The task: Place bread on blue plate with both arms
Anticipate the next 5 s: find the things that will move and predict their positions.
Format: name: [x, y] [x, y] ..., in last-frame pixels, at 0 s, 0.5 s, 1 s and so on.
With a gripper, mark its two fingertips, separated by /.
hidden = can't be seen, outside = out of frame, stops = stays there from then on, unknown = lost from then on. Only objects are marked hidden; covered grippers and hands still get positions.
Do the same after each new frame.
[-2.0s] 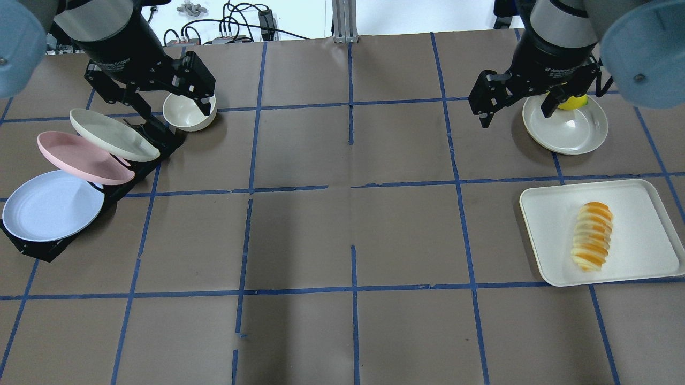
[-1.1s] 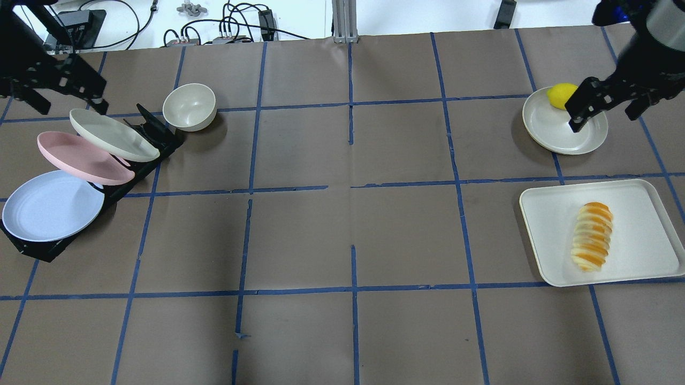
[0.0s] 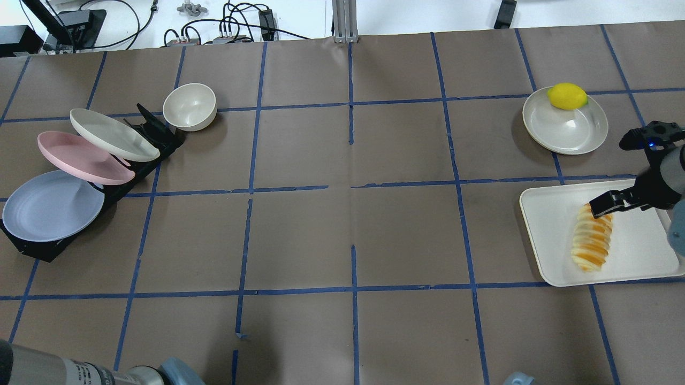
blue plate: [52, 205] [52, 205] [52, 205] [52, 205] [52, 205] [44, 203] [22, 202] [0, 197] [18, 181] [115, 157] [237, 159]
striped bread roll: [592, 236] [592, 236] [592, 236] [592, 236] [594, 236] [603, 229] [624, 221] [657, 211] [683, 181] [677, 168] [625, 159]
robot's left gripper: outside outside outside/[22, 188] [15, 191]/[32, 194] [24, 192]/[26, 193] [11, 186]/[12, 186] outside outside outside [61, 123]/[64, 124] [204, 136]/[206, 137]
robot's right gripper: [596, 212]/[640, 206] [587, 223]/[627, 219] [578, 235]/[615, 231] [580, 239]/[607, 237] [591, 238]/[596, 238] [599, 231]/[604, 230] [621, 224]/[626, 223] [658, 219]/[664, 218] outside outside [625, 154]/[632, 154]

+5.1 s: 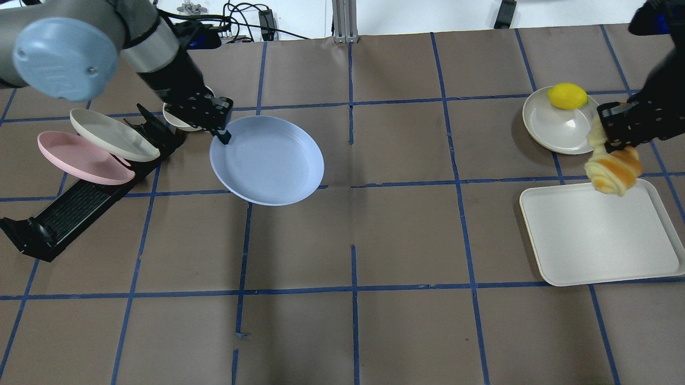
blue plate: [267, 160] [317, 163] [352, 168] [361, 173] stops
striped bread roll: [611, 157] [540, 157] [486, 156] [457, 155] [426, 162] [393, 170] [372, 177] [361, 175] [355, 175] [348, 175] [345, 175]
robot's left gripper: [228, 140]/[231, 140] [292, 148]/[294, 149] [317, 152]/[319, 152] [311, 145]/[326, 145] [239, 123]/[279, 125] [168, 128]/[220, 136] [157, 122]/[211, 129] [158, 116]/[212, 123] stops
robot's right gripper: [606, 151]/[613, 151] [531, 149]/[537, 148] [480, 147]/[486, 145] [460, 144]/[466, 143] [425, 151]/[430, 150] [388, 161]/[392, 160] [373, 171]/[377, 170] [363, 166]/[367, 164] [356, 167]/[360, 165] [347, 170]/[368, 162] [342, 173]/[377, 159]

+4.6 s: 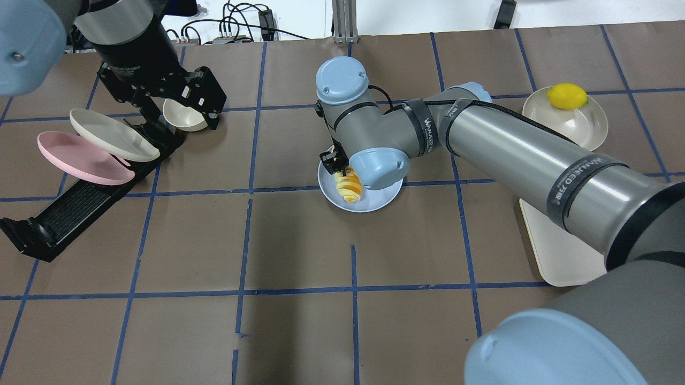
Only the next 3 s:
robot's right gripper: [346, 171]/[370, 162] [343, 173]/[378, 159] [360, 158]/[398, 145] [404, 125]/[449, 115] [457, 126]/[512, 117] [469, 130]/[529, 121] [477, 128]/[538, 119]

